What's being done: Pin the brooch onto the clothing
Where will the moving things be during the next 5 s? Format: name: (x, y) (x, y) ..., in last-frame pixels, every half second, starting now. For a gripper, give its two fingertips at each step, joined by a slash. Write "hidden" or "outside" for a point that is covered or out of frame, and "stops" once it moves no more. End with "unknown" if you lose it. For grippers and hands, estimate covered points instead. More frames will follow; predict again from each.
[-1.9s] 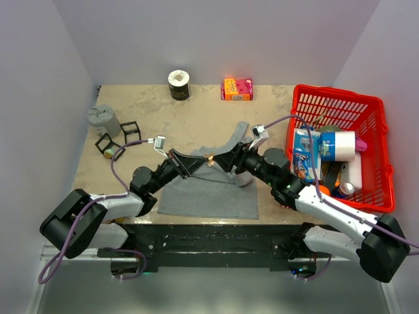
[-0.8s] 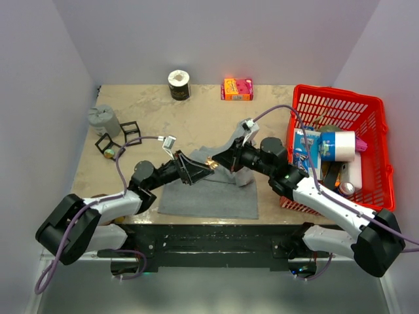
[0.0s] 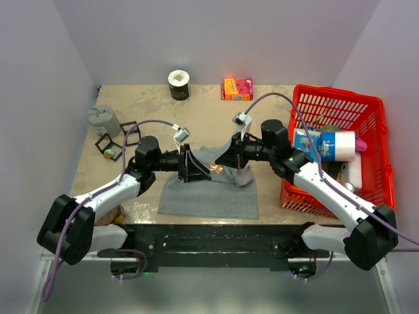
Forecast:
gold brooch: (217, 168) (216, 169) (214, 169) (213, 168) (208, 164) (204, 161) (209, 165) (212, 169) stops
robot's left gripper: (209, 172)/(211, 177) (211, 172)/(212, 174) (212, 172)/(212, 173) (211, 171)/(211, 171) (201, 163)/(201, 163) (202, 165)/(202, 165) (207, 168)/(207, 168) (210, 177)/(210, 177) (210, 174)/(210, 174) stops
robot's right gripper: (217, 161)/(217, 161) (216, 162)/(216, 162) (215, 163)/(215, 163) (214, 163)/(215, 162) (222, 152)/(235, 148) (226, 164)/(235, 163) (234, 168)/(234, 168) (236, 155)/(236, 155) (228, 158)/(228, 158) (225, 159)/(225, 159) (223, 159)/(223, 159)

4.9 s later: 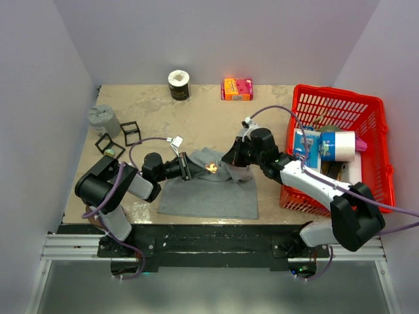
robot's right gripper: (223, 159)/(223, 159) (222, 159)/(222, 159) (222, 160)/(222, 160) (222, 158)/(222, 158) (221, 159)/(221, 159) (221, 160)/(223, 160) (224, 158)/(236, 158) (224, 167)/(231, 167) (222, 171)/(222, 171) (217, 169)/(229, 166) (235, 160)/(246, 160)

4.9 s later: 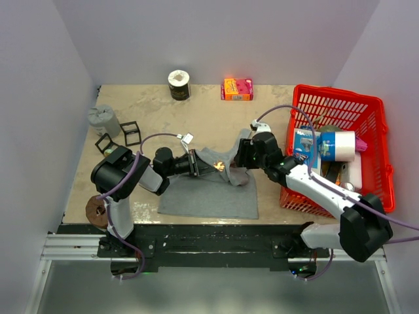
gold brooch: (219, 166) (219, 166) (219, 166) (219, 166) (221, 163) (224, 164) (225, 167) (225, 167) (225, 168) (226, 170) (228, 171)
red basket of groceries: (339, 149) (339, 149) (340, 149) (340, 149) (340, 149) (344, 150) (344, 150) (344, 150) (345, 151) (347, 152) (349, 153)
robot's left gripper: (217, 169)/(217, 169) (217, 169)/(217, 169) (217, 169)/(217, 169) (217, 170)/(218, 170) (218, 167)/(218, 167) (222, 167)/(222, 167) (222, 169)/(222, 169) (222, 170)/(222, 170) (222, 170)/(222, 170) (223, 173)/(223, 173) (225, 175)/(225, 174)
robot's right gripper: (235, 159)/(246, 159) (234, 165)/(244, 165) (226, 157)/(237, 157) (225, 157)/(233, 156) (224, 157)/(235, 156) (239, 154)/(250, 156) (242, 160)/(250, 161) (240, 160)/(249, 162) (237, 164)/(244, 165) (236, 177)/(241, 178) (235, 174)/(243, 176)

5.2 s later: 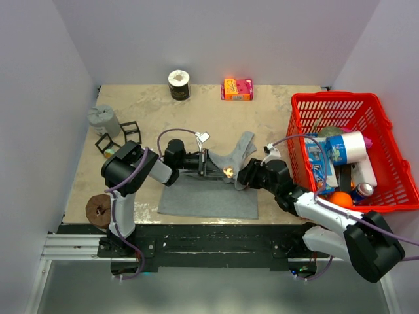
robot's right gripper: (235, 174)/(244, 176) (236, 172)/(244, 173) (236, 169)/(243, 170) (237, 173)/(247, 176) (234, 170)/(242, 173) (233, 166)/(241, 169) (233, 165)/(240, 168) (229, 169)/(236, 172) (226, 171)/(232, 173) (223, 171)/(229, 173) (225, 168)/(233, 170)

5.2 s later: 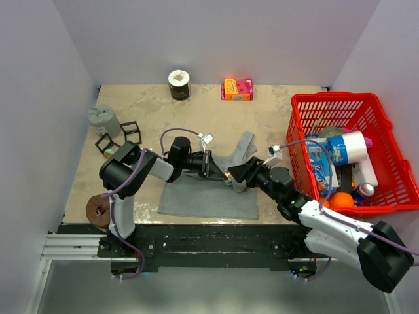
robot's right gripper: (228, 169)/(237, 171) (230, 172)/(239, 175) (237, 172)/(243, 175) (240, 178)/(246, 181) (237, 171)/(243, 173) (234, 170)/(240, 172) (231, 169)/(236, 170) (229, 170)/(234, 172) (226, 172)/(232, 174) stops

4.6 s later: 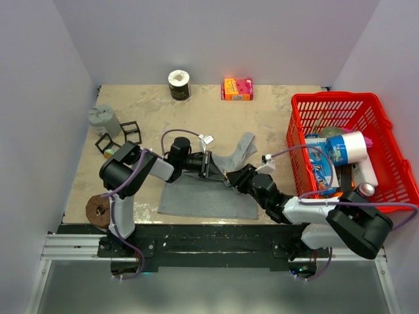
gold brooch: (227, 175) (227, 175) (227, 174) (227, 174) (227, 174) (228, 176) (225, 177) (225, 177) (225, 177) (220, 168) (210, 155)
grey tank top: (213, 186) (213, 186) (213, 186) (213, 186) (213, 186) (213, 186) (213, 186) (213, 186) (213, 186) (210, 179) (204, 165)
robot's left gripper: (226, 178)/(226, 178) (226, 178)/(226, 178) (226, 178)/(226, 178) (226, 177)/(226, 177) (226, 177)/(226, 177) (224, 177)/(227, 177) (211, 156)/(222, 160) (191, 153)/(207, 159) (202, 160)/(204, 161) (186, 151)/(187, 151) (170, 139)/(181, 140)
robot's right gripper: (227, 174)/(233, 177) (228, 174)/(234, 176) (228, 171)/(234, 174) (229, 170)/(235, 173) (231, 169)/(238, 172) (236, 167)/(248, 172) (243, 150)/(258, 155) (236, 145)/(250, 148) (242, 149)/(249, 150) (234, 127)/(235, 127) (215, 108)/(228, 108)

